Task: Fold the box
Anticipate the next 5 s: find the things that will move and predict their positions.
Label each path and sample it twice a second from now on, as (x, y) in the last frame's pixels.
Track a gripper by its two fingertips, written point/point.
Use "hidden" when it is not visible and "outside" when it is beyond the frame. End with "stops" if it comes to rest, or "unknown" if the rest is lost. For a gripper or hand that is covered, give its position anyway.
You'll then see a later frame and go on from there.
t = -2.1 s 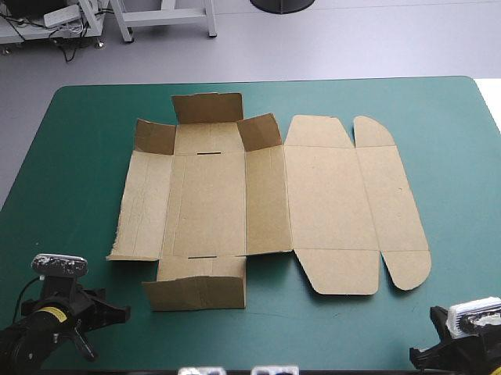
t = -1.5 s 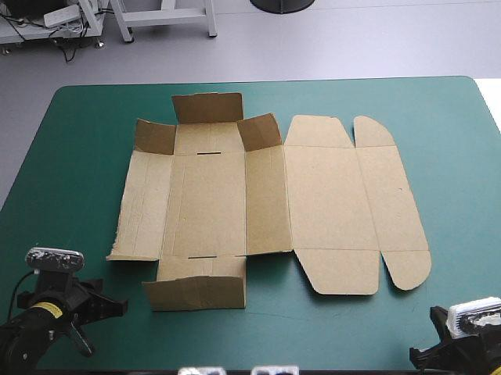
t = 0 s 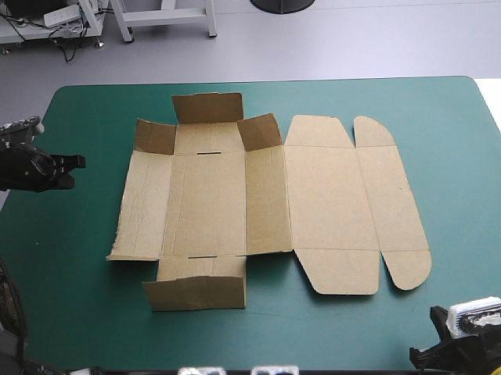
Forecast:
brown cardboard box: (268, 203) (268, 203) (268, 203) (268, 203) (269, 202) (280, 202) (266, 192) (268, 210) (282, 241) (271, 247) (259, 252)
left gripper: (72, 180)/(74, 184) (108, 222)/(104, 227) (116, 218)/(106, 226) (134, 218)/(112, 230) (155, 218)/(125, 233) (169, 224)/(155, 231) (150, 203)/(145, 206) (152, 181)/(148, 181) (170, 166)/(167, 163) (184, 168)/(181, 165) (197, 171)/(195, 167)
right gripper: (431, 310)/(437, 307) (431, 310)/(437, 307) (431, 310)/(437, 307) (431, 310)/(437, 307) (431, 310)/(437, 307) (431, 310)/(437, 307) (431, 310)/(437, 307) (431, 310)/(437, 307) (432, 310)/(437, 306) (439, 303)/(444, 299) (445, 296)/(452, 292)

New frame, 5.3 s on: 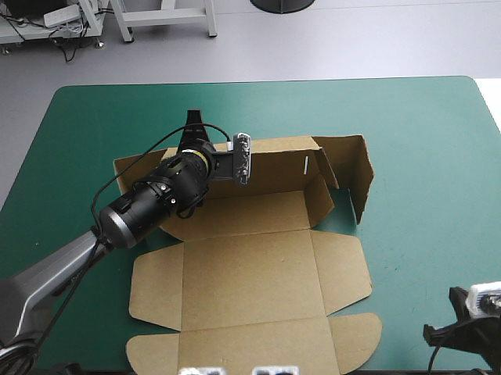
left gripper: (207, 173)/(205, 169) (208, 172)/(207, 168) (210, 171)/(208, 167) (210, 171)/(208, 167) (210, 171)/(208, 167) (210, 171)/(208, 167) (211, 170)/(209, 166) (211, 170)/(209, 166) (211, 170)/(209, 166) (212, 167)/(210, 163) (216, 165)/(214, 161)
right gripper: (450, 291)/(456, 288) (416, 194)/(421, 190) (382, 97)/(385, 93) (379, 99)/(381, 96) (363, 145)/(364, 142) (350, 170)/(350, 165) (345, 193)/(344, 189) (337, 206)/(335, 201) (325, 203)/(324, 198) (318, 203)/(316, 198) (316, 194)/(314, 189)

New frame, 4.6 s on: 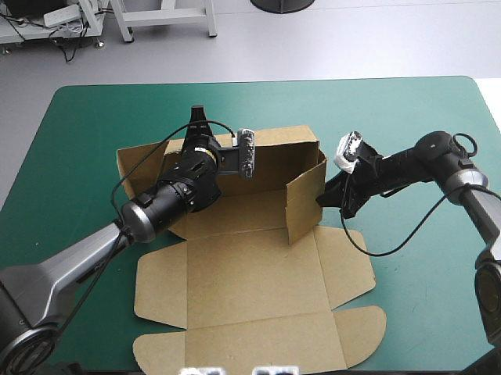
brown cardboard box: (249, 253) (249, 251) (252, 245) (256, 238) (257, 238) (260, 238) (263, 238) (272, 247) (276, 251) stops
left gripper: (212, 166)/(211, 162) (216, 165)/(214, 161) (213, 163)/(212, 160) (214, 164)/(210, 156) (220, 173)/(213, 146) (224, 181)/(202, 135) (224, 186)/(173, 123) (160, 160)/(90, 126) (80, 150)/(72, 149) (67, 155)/(68, 159) (64, 164)/(65, 167)
right gripper: (318, 203)/(316, 198) (313, 192)/(312, 187) (301, 174)/(303, 170) (298, 152)/(311, 151) (301, 146)/(315, 146) (305, 143)/(319, 145) (309, 146)/(321, 147) (321, 156)/(330, 154) (321, 146)/(329, 144) (320, 138)/(329, 137) (318, 131)/(328, 130)

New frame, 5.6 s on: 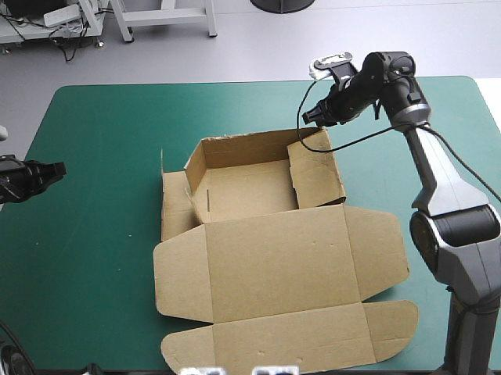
brown cardboard box: (279, 255) (279, 255) (279, 255) (281, 243) (295, 196) (298, 165) (288, 159) (281, 162) (273, 164) (262, 160) (254, 162)
left gripper: (62, 173)/(63, 177) (62, 172)/(63, 176) (64, 171)/(64, 175) (66, 166)/(67, 169) (73, 146)/(75, 150) (95, 130)/(96, 134) (128, 121)/(129, 125) (138, 113)/(139, 118) (148, 106)/(149, 112) stops
right gripper: (317, 123)/(328, 123) (329, 134)/(342, 134) (326, 169)/(340, 166) (325, 166)/(340, 162) (356, 113)/(369, 109) (375, 76)/(387, 73) (373, 67)/(386, 65) (356, 70)/(369, 67) (340, 72)/(353, 69) (328, 70)/(341, 68) (315, 74)/(327, 71)

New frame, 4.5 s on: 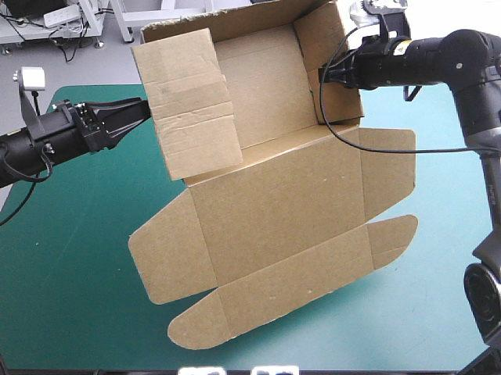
brown cardboard box: (261, 159) (253, 162) (245, 164) (235, 166) (219, 166) (212, 175) (221, 212) (234, 245) (245, 252) (248, 252) (249, 252)
left gripper: (152, 105)/(153, 110) (151, 108)/(152, 114) (150, 111)/(151, 117) (144, 113)/(145, 120) (124, 113)/(124, 121) (119, 114)/(111, 127) (142, 128)/(124, 136) (170, 162)/(158, 162) (180, 173)/(172, 172) (187, 176)/(177, 174) (191, 179)/(176, 178)
right gripper: (327, 70)/(340, 68) (314, 74)/(326, 72) (301, 78)/(313, 75) (287, 81)/(299, 79) (273, 84)/(285, 82) (267, 92)/(279, 90) (281, 124)/(291, 124) (292, 166)/(301, 165) (299, 175)/(307, 174) (302, 174)/(313, 172) (303, 169)/(318, 166)

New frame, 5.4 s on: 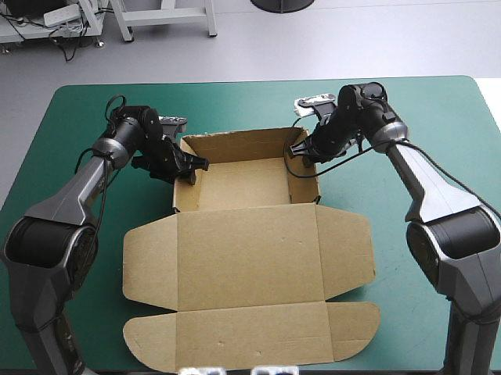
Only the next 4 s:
brown cardboard box: (250, 252) (250, 252) (250, 252) (250, 252) (253, 251) (269, 251) (390, 240) (410, 239) (410, 240)
left gripper: (195, 182)/(175, 180) (188, 167)/(163, 166) (170, 128)/(144, 132) (117, 133)/(116, 147) (74, 234)/(87, 239) (78, 308)/(86, 312) (74, 297)/(81, 300) stops
right gripper: (305, 164)/(323, 160) (303, 155)/(321, 152) (299, 149)/(319, 146) (298, 154)/(318, 151) (298, 161)/(315, 159) (310, 156)/(319, 155) (471, 176)/(473, 179) outside outside

